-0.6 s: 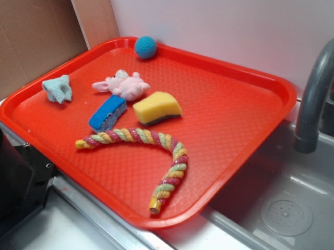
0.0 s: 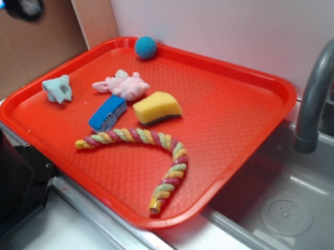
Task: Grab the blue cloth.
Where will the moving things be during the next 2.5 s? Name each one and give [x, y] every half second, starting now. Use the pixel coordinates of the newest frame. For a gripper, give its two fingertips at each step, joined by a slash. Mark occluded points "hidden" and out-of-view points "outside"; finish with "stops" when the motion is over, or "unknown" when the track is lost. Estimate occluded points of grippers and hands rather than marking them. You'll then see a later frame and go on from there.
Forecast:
light blue cloth: [57, 89] [57, 89] [61, 88] [54, 87] [57, 45] [64, 2]
robot's right gripper: [5, 13]/[37, 23] [36, 59]/[77, 59] [47, 87]/[82, 80] [56, 99]/[76, 95] [47, 43]/[61, 43] outside

